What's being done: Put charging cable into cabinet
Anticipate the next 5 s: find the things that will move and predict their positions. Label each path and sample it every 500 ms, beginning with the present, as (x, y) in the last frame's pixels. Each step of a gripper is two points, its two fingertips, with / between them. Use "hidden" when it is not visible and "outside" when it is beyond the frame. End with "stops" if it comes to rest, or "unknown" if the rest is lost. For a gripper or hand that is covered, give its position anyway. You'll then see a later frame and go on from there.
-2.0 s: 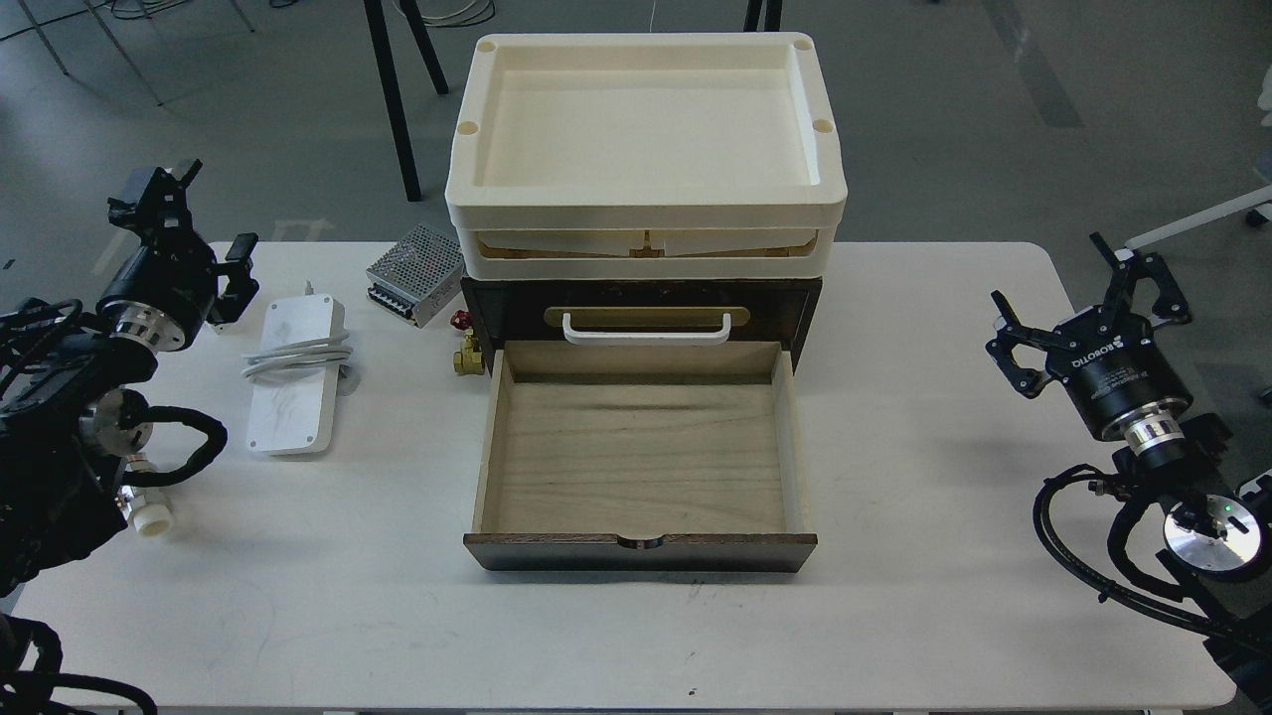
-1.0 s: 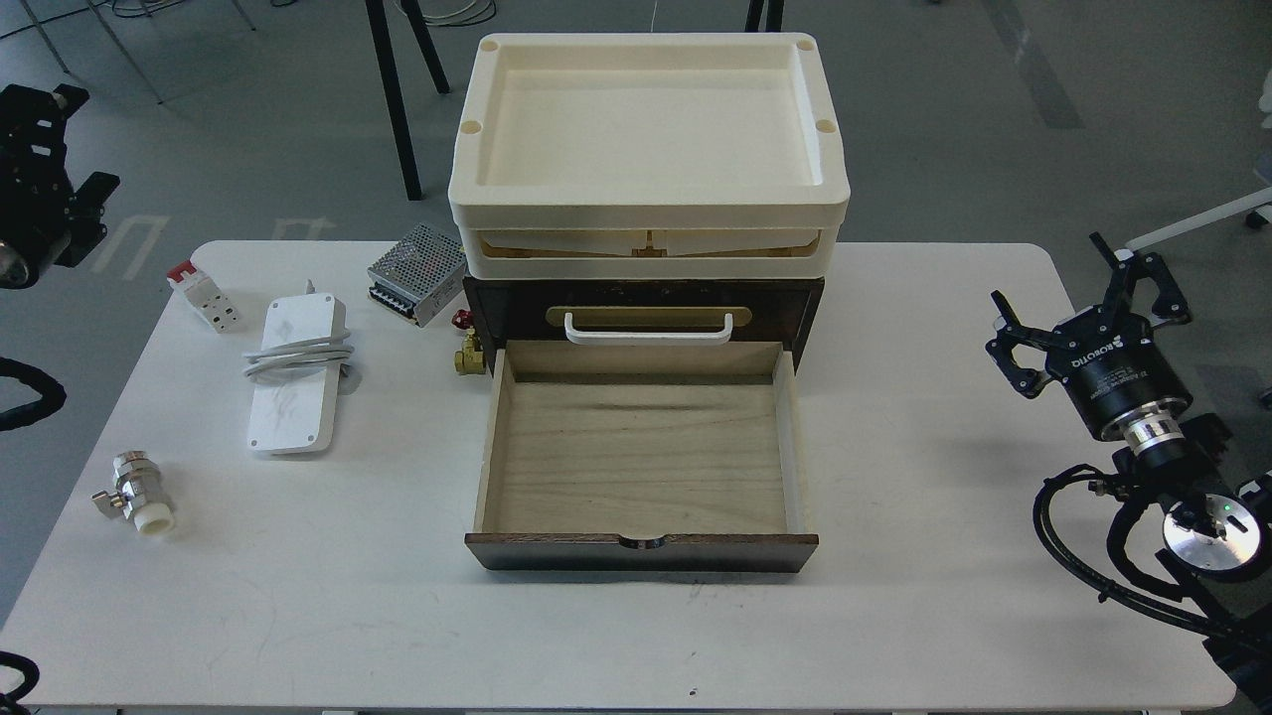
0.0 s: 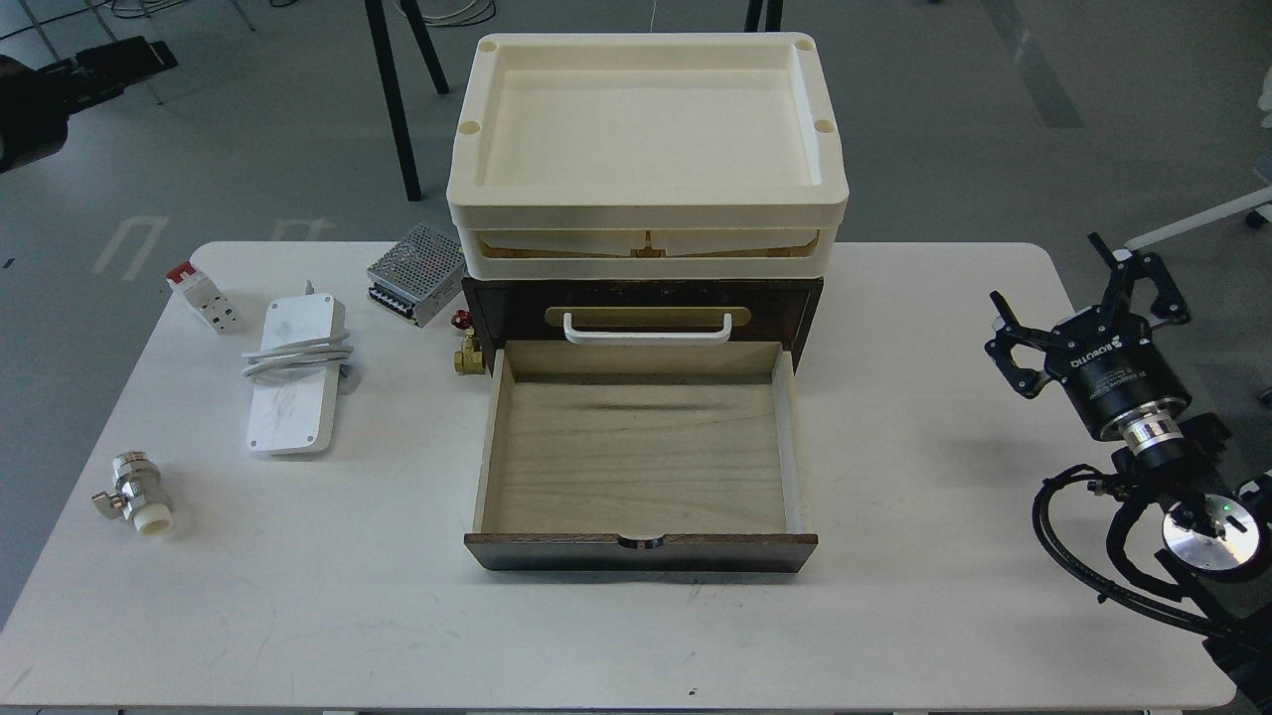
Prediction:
white power strip with coiled cable: (296, 373) (296, 373) (296, 373) (296, 373) (296, 373) (294, 374) (281, 378) (267, 373) (216, 336) (94, 196) (60, 12)
robot's left gripper: (152, 81)/(87, 119) (247, 203)/(167, 184) (285, 328)/(217, 294) (297, 380)/(232, 347) (307, 375)/(241, 342) (323, 374)/(273, 351) (294, 374)/(273, 365) (286, 367)/(283, 366) (208, 320)/(206, 320) (58, 184)/(55, 185) outside

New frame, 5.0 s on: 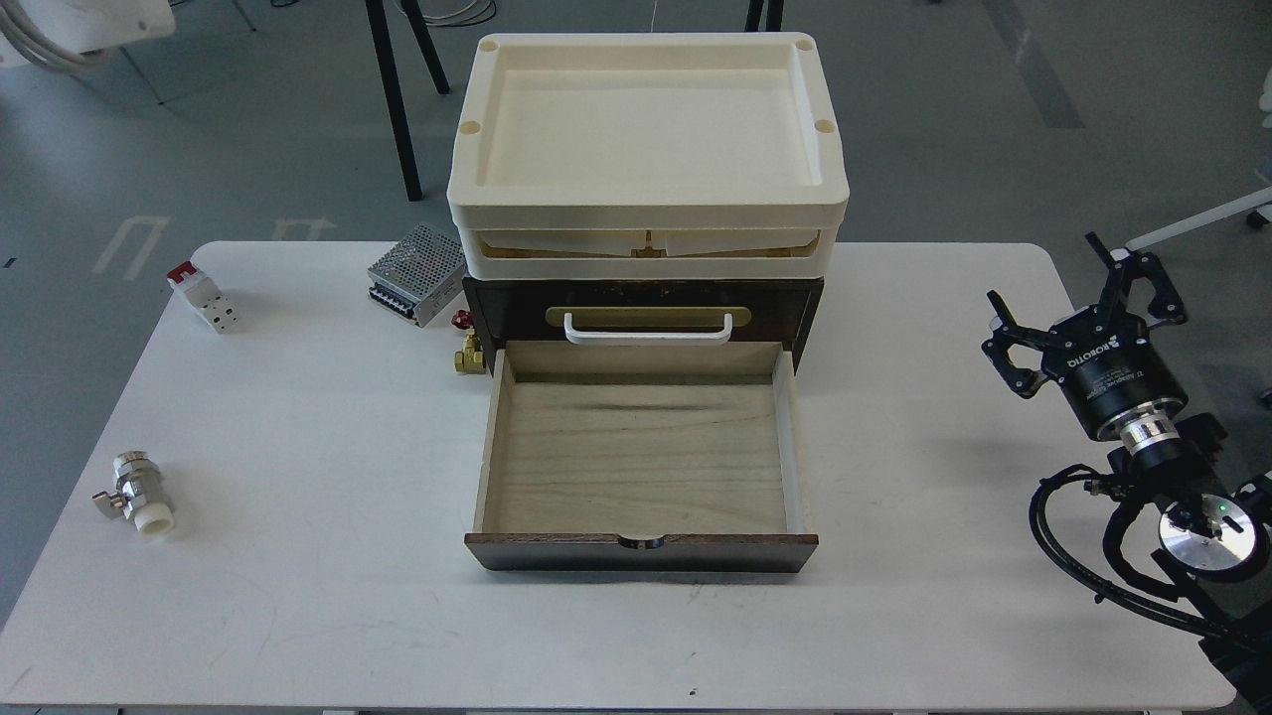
white power strip with coiled cable: (60, 12) hidden (537, 4) (619, 181) (626, 334) (629, 396) (632, 450) (637, 444) (642, 439) (657, 444) (662, 445)
robot's left gripper: outside outside outside (613, 116)/(610, 116) (617, 281)/(615, 279) (637, 397)/(635, 396) (620, 405)/(618, 404) (622, 404)/(619, 403) (631, 402)/(627, 401) (634, 405)/(603, 401) (626, 406)/(591, 402)

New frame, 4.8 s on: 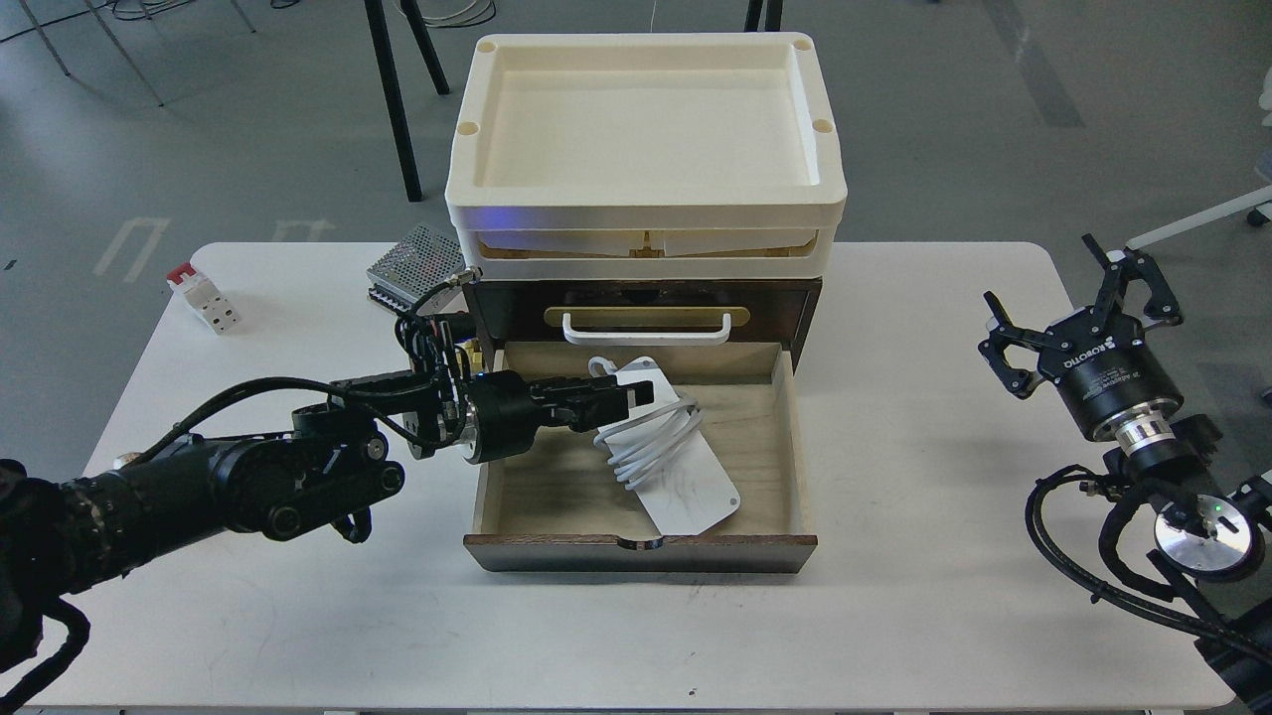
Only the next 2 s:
robot's left gripper: (637, 409)/(603, 405) (575, 385)/(541, 383) (471, 348)/(442, 364) (280, 255)/(285, 313) (202, 201)/(250, 263)

